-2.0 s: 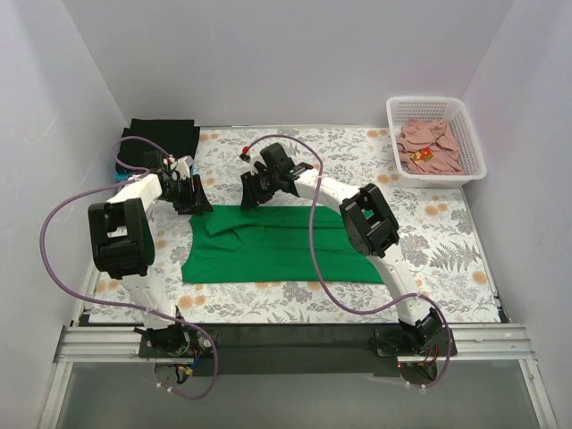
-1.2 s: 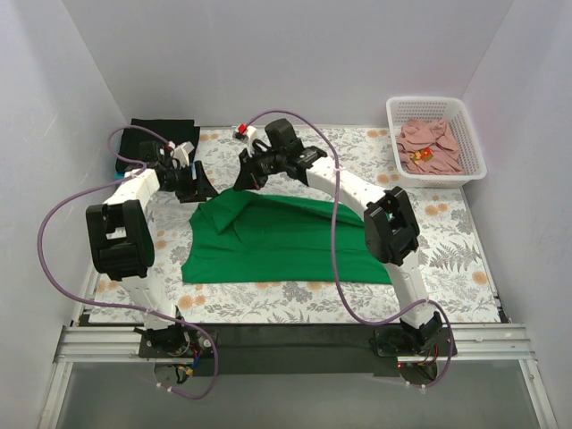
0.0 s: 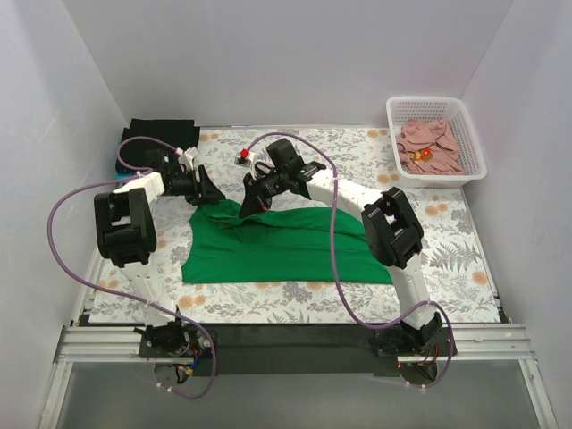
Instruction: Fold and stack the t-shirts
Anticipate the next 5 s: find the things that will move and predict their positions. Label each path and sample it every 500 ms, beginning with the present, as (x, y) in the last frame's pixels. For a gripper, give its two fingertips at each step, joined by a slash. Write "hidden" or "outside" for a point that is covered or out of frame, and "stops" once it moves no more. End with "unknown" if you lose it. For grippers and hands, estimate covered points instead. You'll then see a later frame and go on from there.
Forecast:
robot's left gripper: (219, 200)/(225, 197) (208, 198)/(217, 200) (215, 201)/(223, 217) (219, 217)/(220, 218) (213, 212)/(214, 213) (212, 222)/(212, 223) (214, 232)/(214, 233) (219, 256)/(220, 259) (222, 256)/(226, 264) stops
robot's right gripper: (238, 215)/(238, 215) (238, 214)/(238, 214) (238, 214)/(238, 214) (238, 215)/(238, 215) (240, 219)/(240, 219) (244, 222)/(244, 222) (247, 228)/(247, 228) (255, 244)/(256, 241) (332, 211)/(336, 205) (375, 235)/(377, 232) (372, 240)/(376, 235)

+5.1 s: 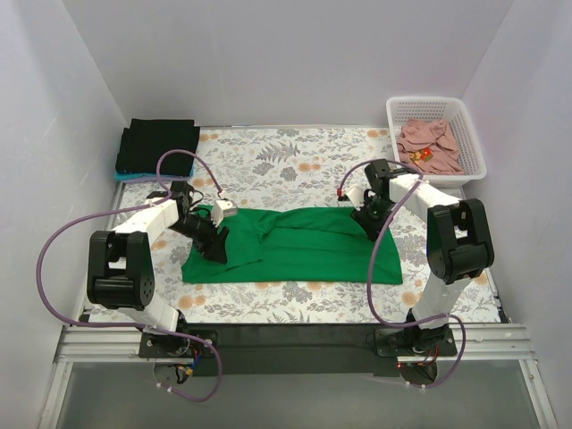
robot's left gripper: (222, 252)/(227, 261) (222, 252)/(227, 262) (222, 252)/(227, 262) (222, 252)/(227, 262) (222, 252)/(227, 262) (222, 260)/(223, 261) (221, 263)/(221, 264) (220, 265)/(221, 266) (220, 266)/(220, 267) (223, 234)/(226, 239) (214, 204)/(226, 210)
robot's right gripper: (372, 240)/(376, 235) (372, 242)/(374, 239) (369, 237)/(372, 234) (370, 238)/(370, 238) (376, 231)/(376, 231) (384, 232)/(384, 232) (385, 236)/(385, 236) (386, 246)/(386, 246) (388, 256)/(388, 256) (381, 228)/(385, 222) (380, 217)/(387, 209)

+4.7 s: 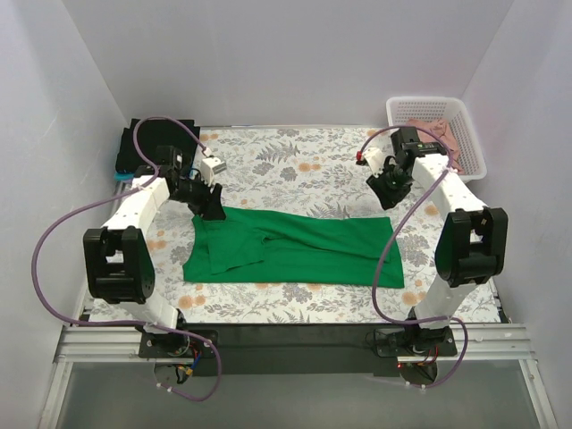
green t-shirt: (292, 248) (292, 248) (292, 248) (292, 248) (292, 246) (289, 239) (286, 236) (286, 237) (287, 227) (285, 228) (281, 233)
robot's left gripper: (219, 211)/(226, 217) (206, 204)/(220, 209) (203, 207)/(215, 211) (203, 210)/(208, 211) (199, 211)/(201, 212) (199, 202)/(200, 202) (186, 177)/(206, 179) (217, 230)/(242, 231) (216, 203)/(243, 205) (226, 162)/(252, 165) (227, 186)/(254, 184)
robot's right gripper: (383, 208)/(388, 203) (380, 220)/(388, 212) (383, 221)/(389, 214) (385, 221)/(386, 219) (391, 219)/(391, 219) (390, 215)/(390, 215) (380, 210)/(389, 200) (372, 241)/(377, 234) (367, 267)/(370, 258) (308, 260)/(310, 250) (324, 248)/(329, 240)

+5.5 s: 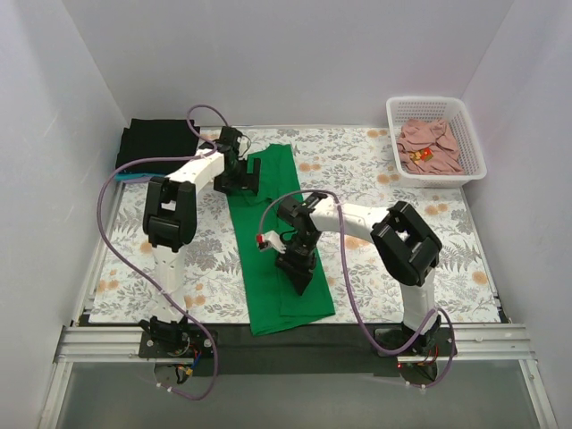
green t-shirt: (278, 239) (270, 225) (268, 223) (269, 221) (268, 203) stops
robot's left gripper: (230, 194)/(257, 194) (239, 172)/(265, 174) (240, 185)/(262, 184) (246, 194)/(262, 193) (248, 176)/(266, 173) (212, 151)/(235, 158) (221, 265)/(229, 289) (225, 269)/(228, 294) (227, 273)/(230, 292) (229, 270)/(230, 285) (230, 273)/(230, 275)
robot's right gripper: (298, 293)/(300, 283) (294, 179)/(301, 173) (284, 185)/(293, 180) (284, 191)/(293, 187) (286, 176)/(300, 168) (296, 175)/(310, 156) (308, 289)/(307, 272) (293, 286)/(292, 270) (291, 284)/(290, 274) (289, 276)/(289, 276) (291, 279)/(291, 279)

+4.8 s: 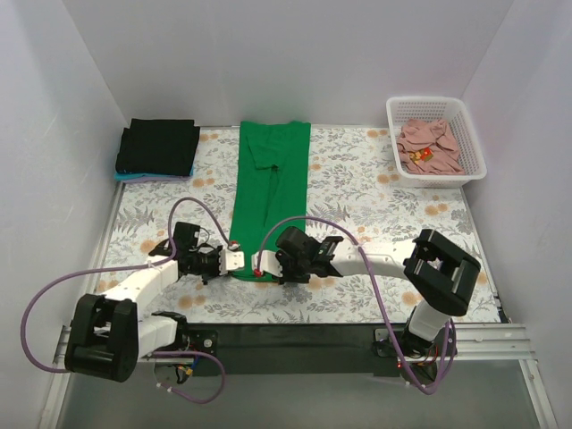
green t-shirt: (269, 203) (270, 209) (272, 197) (272, 188) (272, 181) (272, 181) (272, 181) (272, 181) (272, 184) (270, 204) (265, 233)
robot's left gripper: (231, 272)/(232, 274) (228, 279)/(228, 282) (233, 242)/(234, 244) (238, 198)/(238, 200) (239, 180)/(240, 182) (225, 167)/(237, 183) (230, 219)/(237, 240) (239, 221)/(244, 242) (242, 230)/(243, 232) (239, 235)/(239, 237) (236, 245)/(237, 247)
robot's right gripper: (289, 276)/(289, 276) (295, 283)/(295, 283) (298, 246)/(298, 246) (298, 198)/(298, 198) (296, 181)/(296, 181) (305, 179)/(307, 168) (300, 233)/(300, 221) (299, 236)/(300, 226) (299, 228)/(299, 228) (307, 233)/(307, 233) (307, 242)/(307, 242)

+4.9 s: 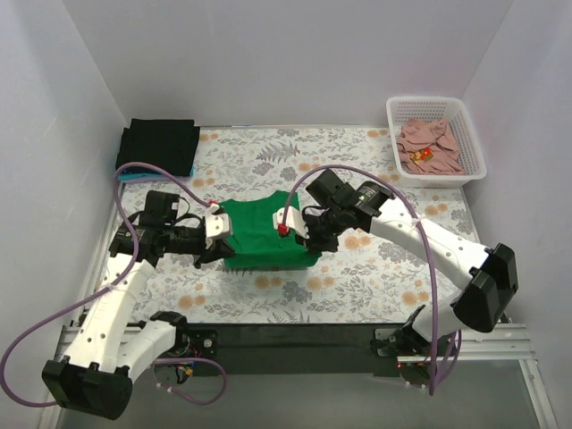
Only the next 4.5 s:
green t-shirt: (266, 232) (263, 233) (267, 245) (273, 262) (273, 269) stops
robot's left gripper: (235, 252)/(236, 254) (226, 217)/(226, 218) (227, 225)/(228, 225) (235, 252)/(236, 253) (237, 244)/(238, 245) (234, 237)/(241, 251) (261, 235)/(263, 251) (272, 245)/(272, 253) (272, 250)/(272, 252) (272, 235)/(272, 237)
robot's right gripper: (309, 252)/(309, 252) (289, 209)/(289, 209) (286, 218)/(286, 218) (297, 252)/(297, 252) (298, 247)/(298, 247) (298, 255)/(298, 254) (291, 213)/(292, 211) (278, 232)/(278, 231) (269, 246)/(269, 246) (268, 257)/(268, 257)

